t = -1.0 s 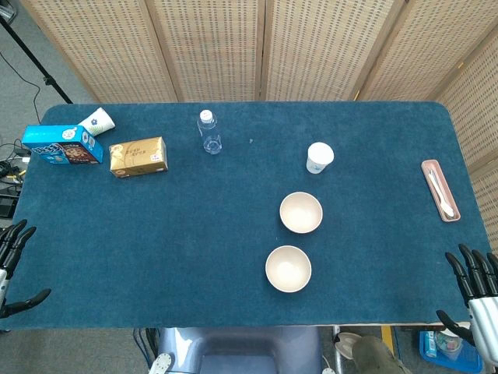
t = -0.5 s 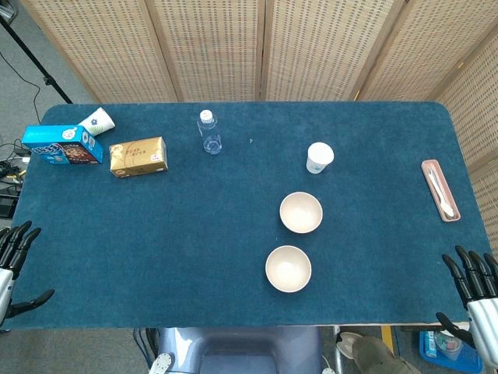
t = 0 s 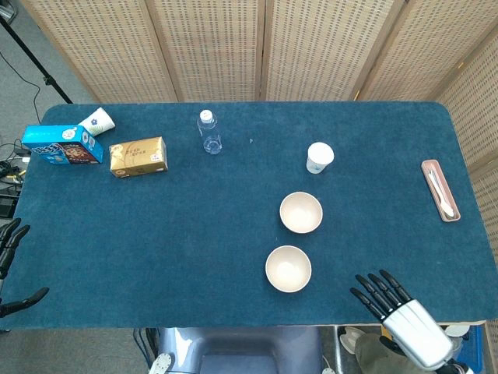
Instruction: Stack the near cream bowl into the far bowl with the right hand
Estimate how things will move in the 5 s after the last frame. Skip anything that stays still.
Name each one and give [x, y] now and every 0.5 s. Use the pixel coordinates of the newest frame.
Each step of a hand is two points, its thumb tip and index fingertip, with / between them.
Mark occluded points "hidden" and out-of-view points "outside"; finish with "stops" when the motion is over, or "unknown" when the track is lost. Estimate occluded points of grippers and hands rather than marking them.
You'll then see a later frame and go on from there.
cream bowl: [288, 269] [288, 269] [289, 269] [292, 268] [295, 265] [295, 236] [295, 206] [295, 205] [296, 210] [300, 212] [302, 212]
left robot hand: [48, 288]/[30, 226] [47, 289]/[28, 226] [44, 287]/[22, 224] [41, 286]/[17, 222] [41, 285]/[17, 221] [43, 286]/[20, 222] [42, 284]/[19, 221] stops
right robot hand: [381, 337]/[351, 289] [332, 324]/[302, 286] [300, 305]/[278, 276] [298, 290]/[285, 270] [302, 290]/[291, 272] [301, 259]/[291, 244] [296, 229]/[287, 213] [294, 228]/[287, 213] [295, 230]/[289, 215] [295, 232]/[286, 216] [291, 239]/[275, 216]

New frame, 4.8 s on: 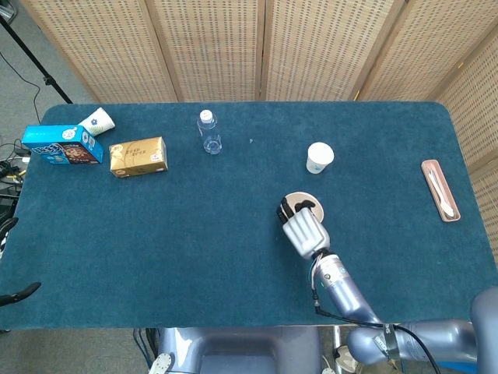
right robot hand: [291, 232]/[278, 210] [292, 249]/[270, 225] [302, 249]/[283, 228] [307, 252]/[291, 235] [303, 251]/[287, 233] [301, 251]/[283, 233] [295, 252]/[275, 231] [291, 252]/[269, 231] [290, 252]/[269, 231] [289, 253]/[268, 232] [284, 257]/[260, 234]

